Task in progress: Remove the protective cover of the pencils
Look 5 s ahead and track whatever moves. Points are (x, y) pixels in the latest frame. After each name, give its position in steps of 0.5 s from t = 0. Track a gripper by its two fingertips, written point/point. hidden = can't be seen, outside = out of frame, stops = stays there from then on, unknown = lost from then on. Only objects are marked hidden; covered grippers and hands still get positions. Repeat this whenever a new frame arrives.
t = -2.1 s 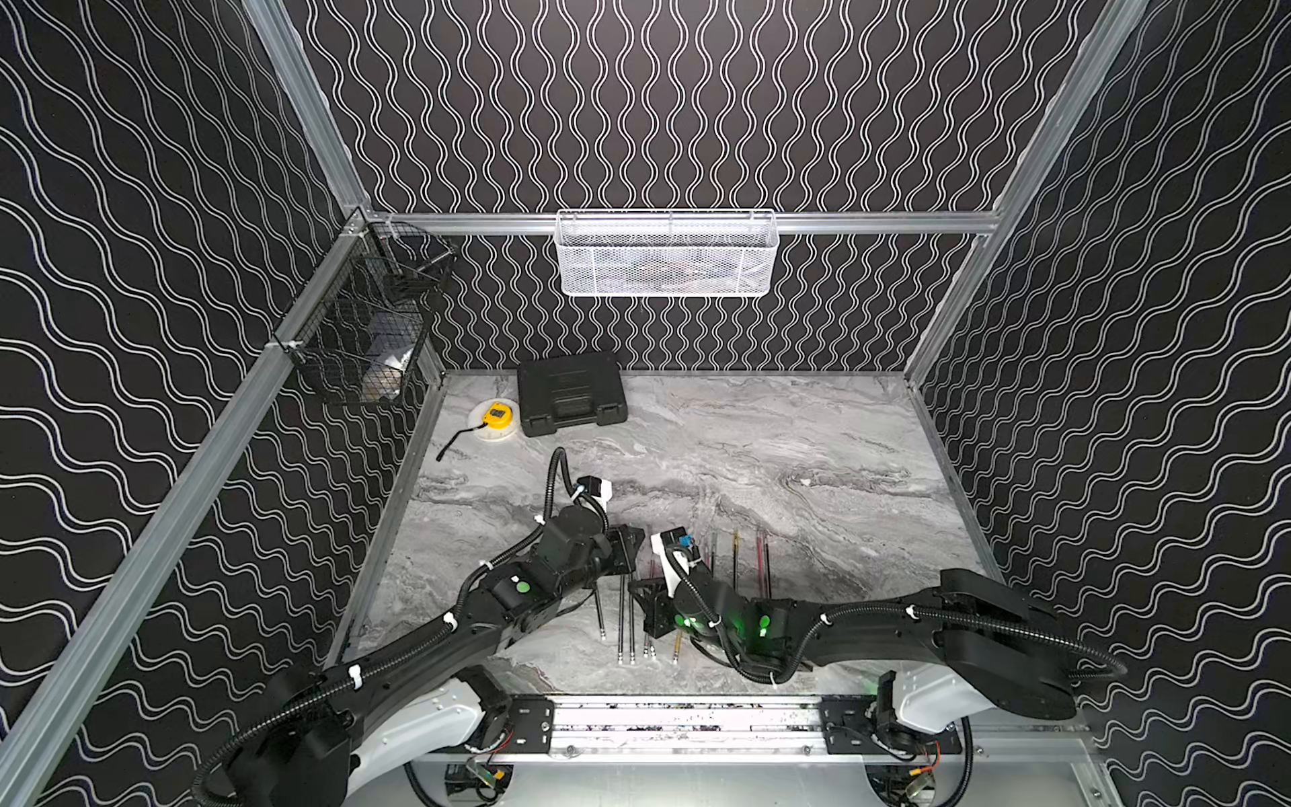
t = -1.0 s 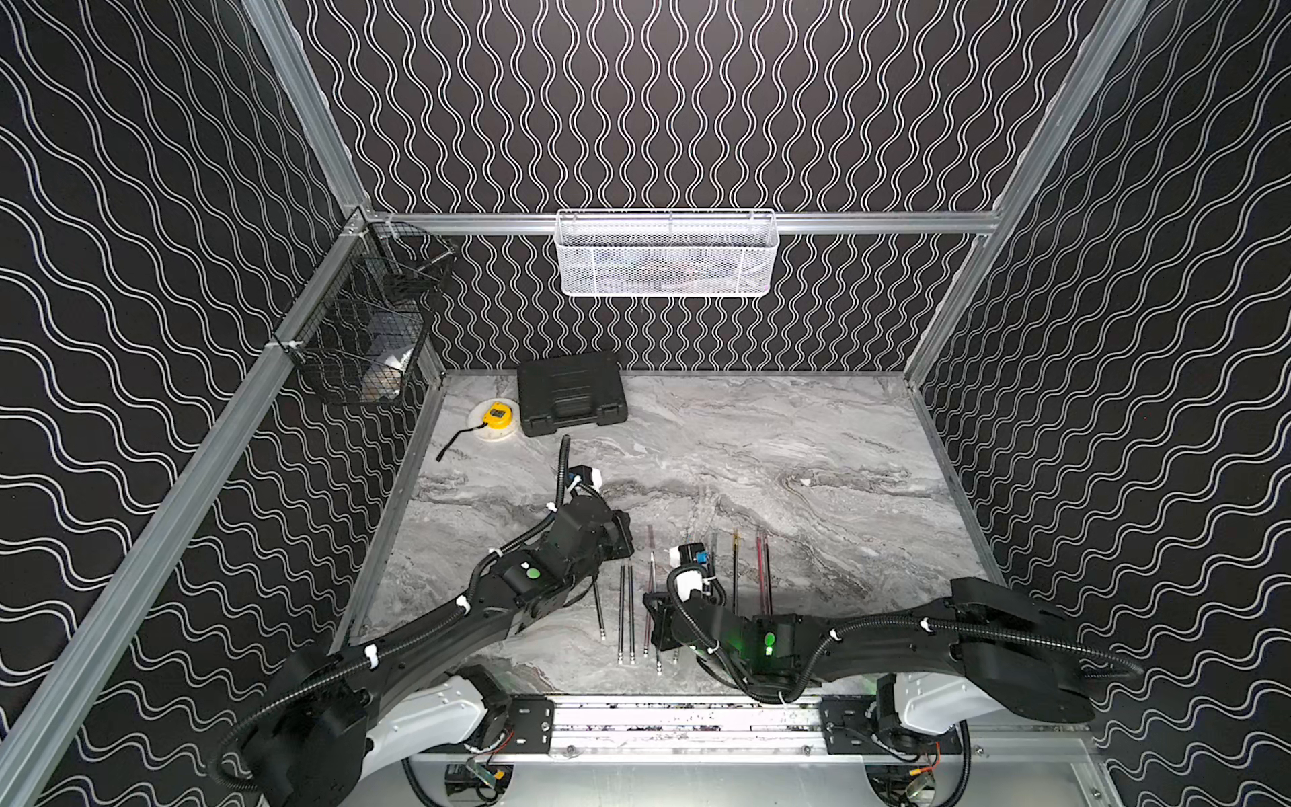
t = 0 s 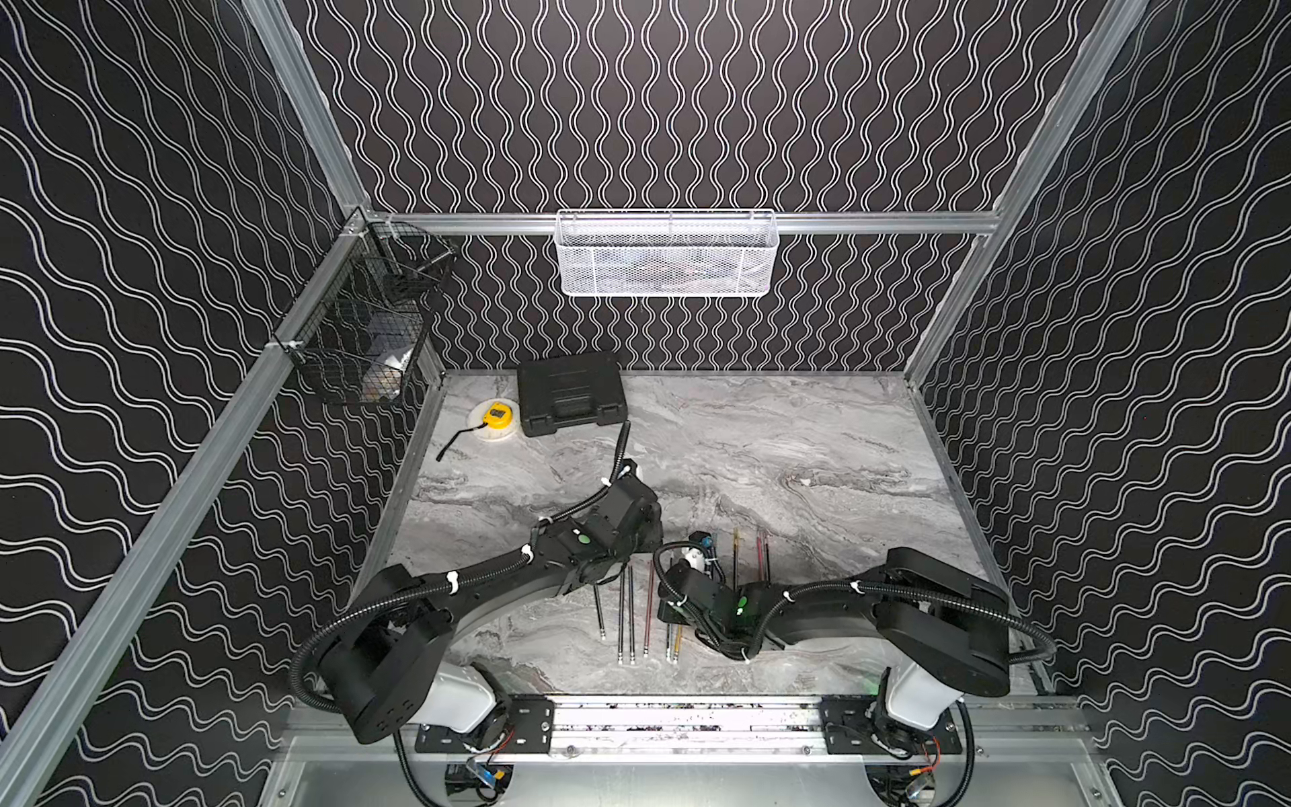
robot's left gripper: (650, 521)/(655, 521) (653, 525)/(658, 525) (662, 532)/(667, 532) (667, 538)/(672, 539) (667, 539)/(674, 540) (664, 537)/(675, 539) (666, 529)/(683, 532) (636, 521)/(660, 522) (597, 517)/(627, 513) stops
robot's right gripper: (664, 590)/(665, 590) (659, 588)/(665, 589) (670, 584)/(676, 585) (684, 586)/(691, 586) (685, 587)/(693, 588) (686, 588)/(693, 589) (680, 588)/(689, 588) (684, 594)/(696, 595) (678, 602)/(690, 602) stops

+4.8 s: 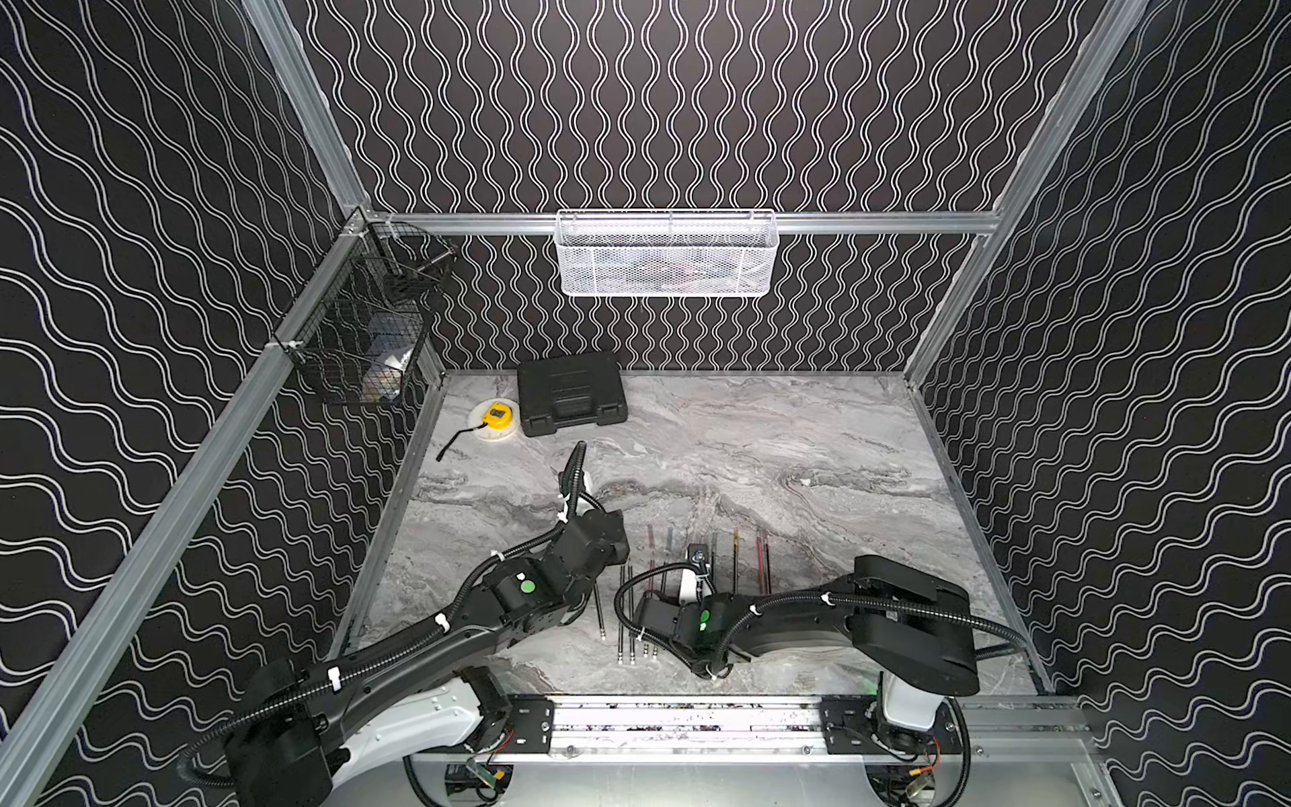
yellow pencil: (682, 603) (686, 603) (693, 606) (690, 612) (681, 610) (671, 605) (661, 601) (657, 599) (653, 597) (650, 599) (649, 612)
robot's left gripper: (591, 518)/(621, 514) (595, 524)/(625, 520) (634, 531)/(659, 529) (648, 535)/(670, 533) (649, 534)/(671, 533) (654, 536)/(668, 534) (655, 535)/(667, 533) (659, 533)/(662, 533) stops
robot's right gripper: (683, 598)/(686, 598) (688, 602)/(688, 602) (693, 593)/(693, 593) (682, 595)/(682, 595) (674, 595)/(674, 595) (664, 583)/(664, 583) (653, 579)/(654, 579) (651, 576)/(651, 576) (636, 577)/(650, 573) (637, 580)/(638, 579) (638, 588)/(639, 587)

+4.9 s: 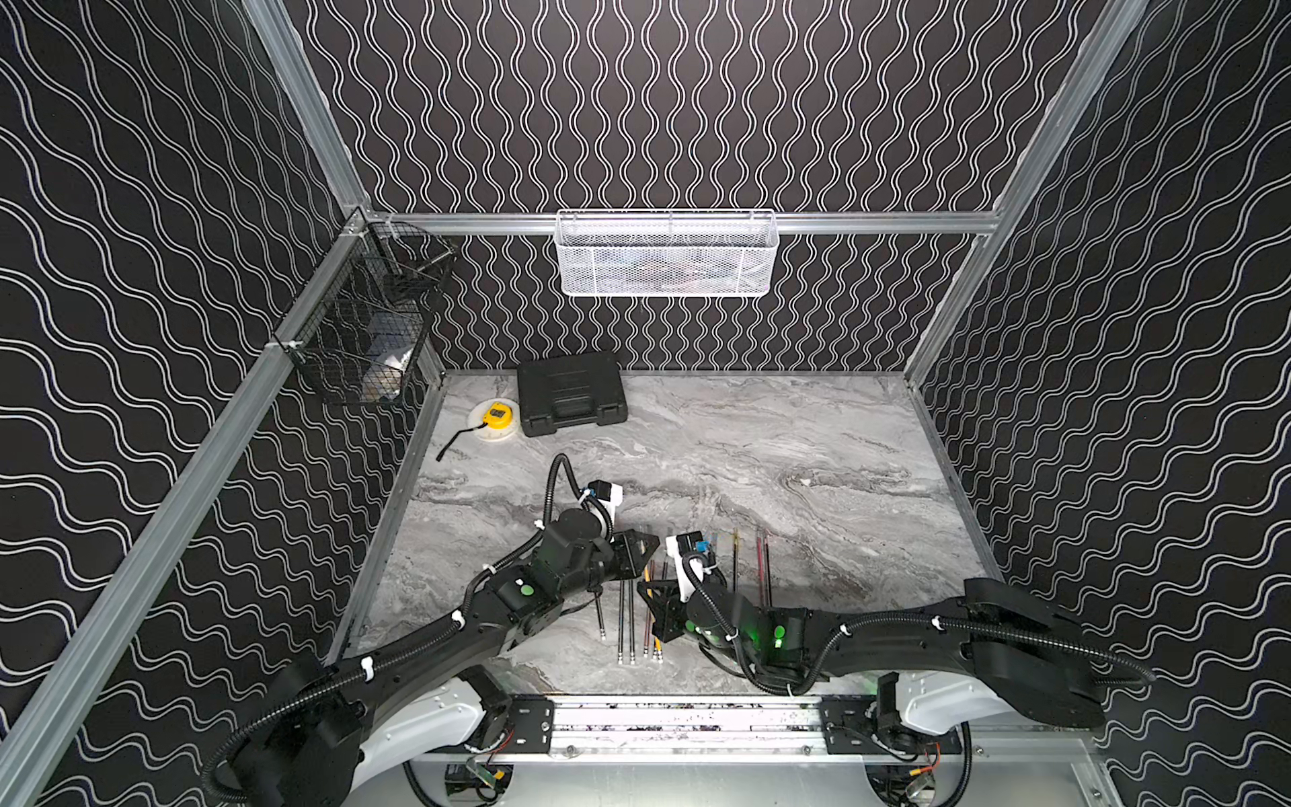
yellow pencil: (652, 605) (642, 634) (661, 633) (691, 618) (692, 621) (683, 615) (676, 606) (666, 603) stops
robot's left gripper: (654, 539)/(657, 538) (638, 521)/(642, 520) (631, 517)/(635, 516) (644, 520)/(649, 519) (659, 527)/(664, 527) (669, 533)/(673, 533) (671, 534)/(675, 534) (673, 535)/(678, 535) (687, 542)/(691, 542) (680, 546)/(684, 547) (671, 541)/(685, 543)
robot's right gripper: (638, 586)/(639, 585) (624, 620)/(625, 619) (647, 616)/(648, 616) (686, 597)/(687, 597) (685, 600)/(686, 600) (678, 596)/(682, 597) (674, 582)/(683, 584) (676, 586)/(685, 588) (702, 589)/(712, 591) stops

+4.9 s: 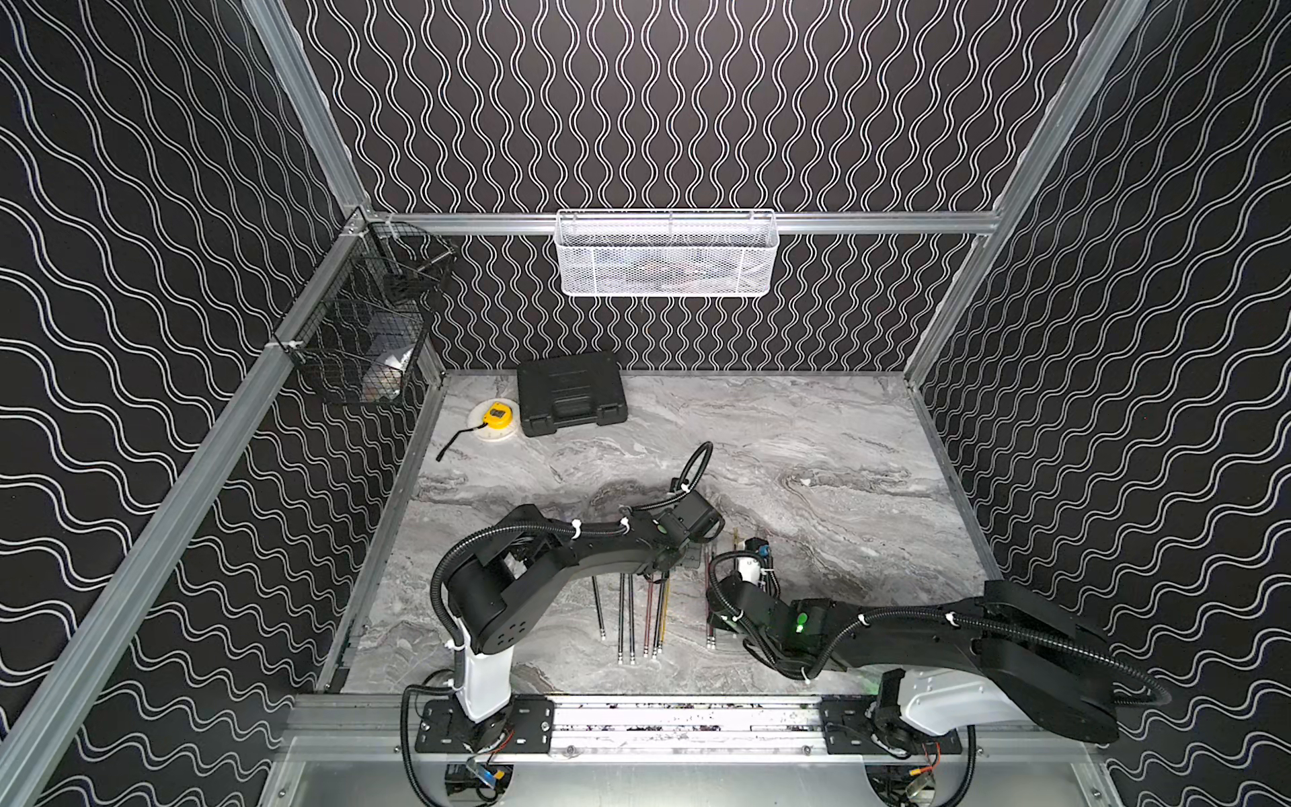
red pencil: (708, 599) (708, 599) (708, 599) (706, 599) (702, 599) (705, 601) (710, 604) (701, 609) (685, 616) (674, 607) (668, 603)
robot's left gripper: (672, 542)/(684, 543) (671, 540)/(682, 542) (670, 529)/(683, 531) (632, 526)/(650, 526) (623, 526)/(641, 526) (618, 528)/(636, 528) (621, 530)/(639, 529) (652, 535)/(672, 535) (665, 539)/(685, 540) stops
robot's right gripper: (707, 590)/(718, 592) (707, 589)/(720, 591) (702, 583)/(712, 584) (698, 585)/(706, 585) (695, 583)/(702, 583) (702, 585)/(702, 585) (706, 585)/(706, 585) (692, 587)/(692, 587) (676, 589)/(676, 589) (668, 581)/(668, 581) (664, 582)/(671, 580)

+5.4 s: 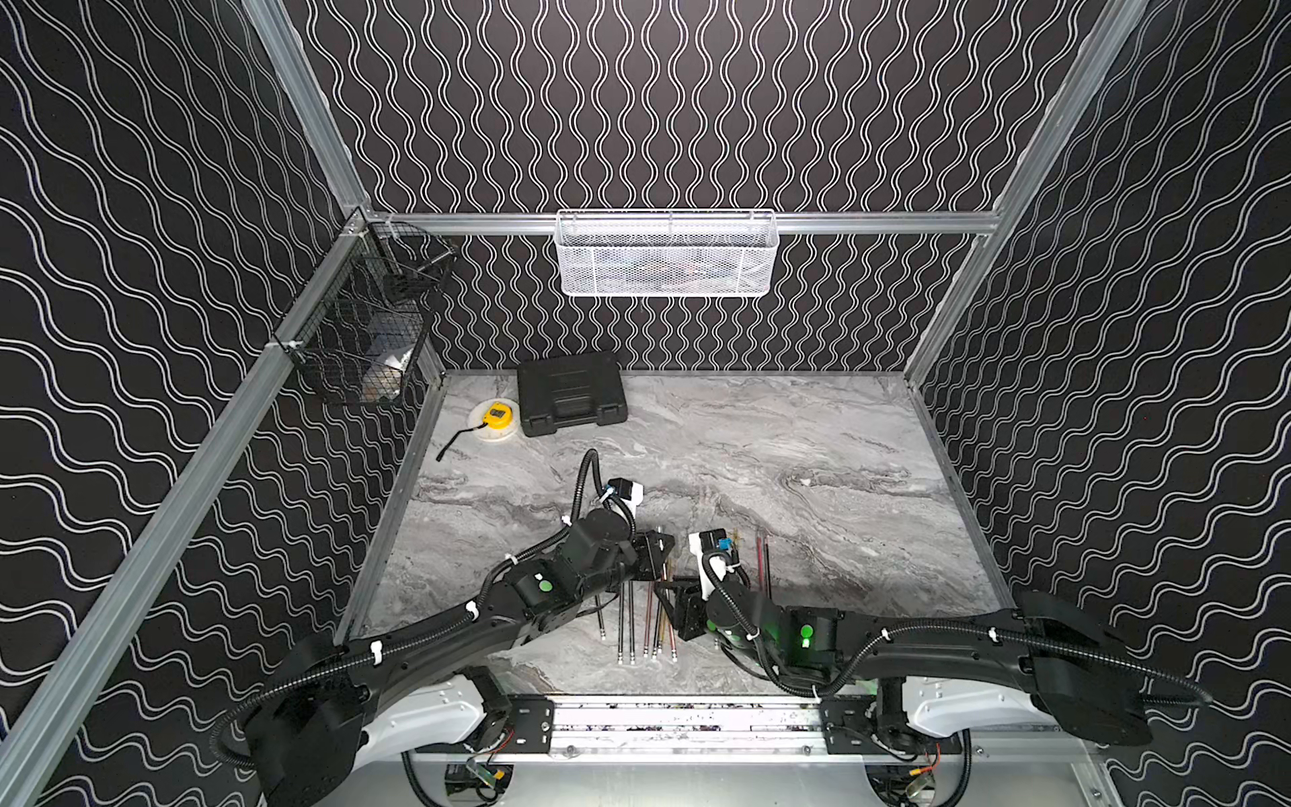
red pencil: (666, 603) (664, 604) (666, 611) (668, 619) (669, 626) (668, 634) (690, 632) (703, 627) (699, 623) (691, 621) (686, 621)
robot's left gripper: (669, 540)/(674, 540) (667, 539)/(672, 539) (666, 547)/(671, 546) (664, 549)/(668, 549) (659, 545)/(663, 544) (628, 510)/(632, 509) (634, 511)/(638, 510) (660, 516)/(665, 516) stops
robot's right gripper: (654, 583)/(670, 578) (656, 581)/(657, 581) (656, 591)/(657, 591) (656, 597)/(657, 596) (657, 596)/(657, 595) (642, 624)/(643, 624) (686, 608)/(687, 608) (705, 598)/(706, 598) (692, 603)/(693, 603) stops

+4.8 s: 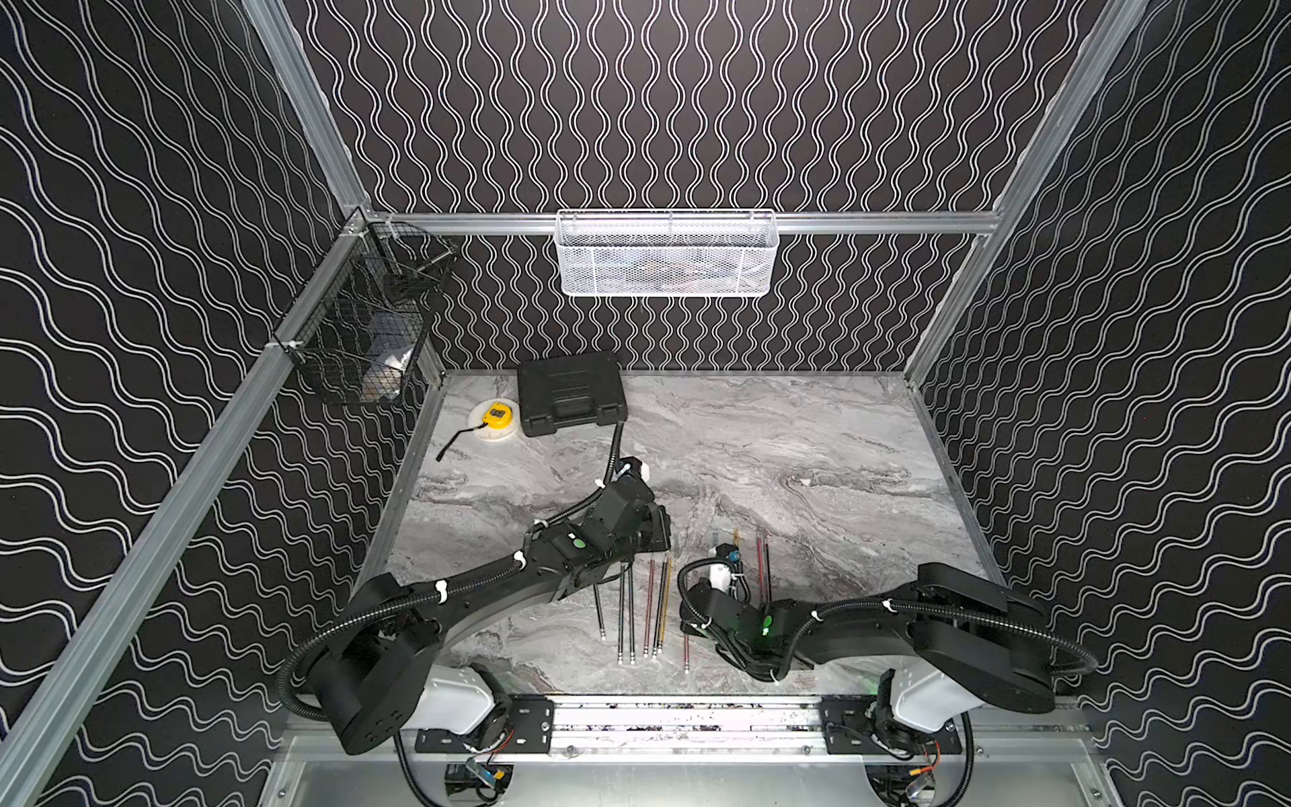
robot's left gripper: (666, 520)/(670, 520) (685, 532)/(689, 532) (687, 545)/(693, 546) (687, 548)/(693, 549) (682, 548)/(694, 550) (684, 547)/(692, 548) (682, 538)/(695, 540) (622, 530)/(643, 529) (599, 530)/(621, 527) stops
robot's right gripper: (683, 598)/(689, 598) (686, 590)/(692, 590) (714, 586)/(722, 587) stops

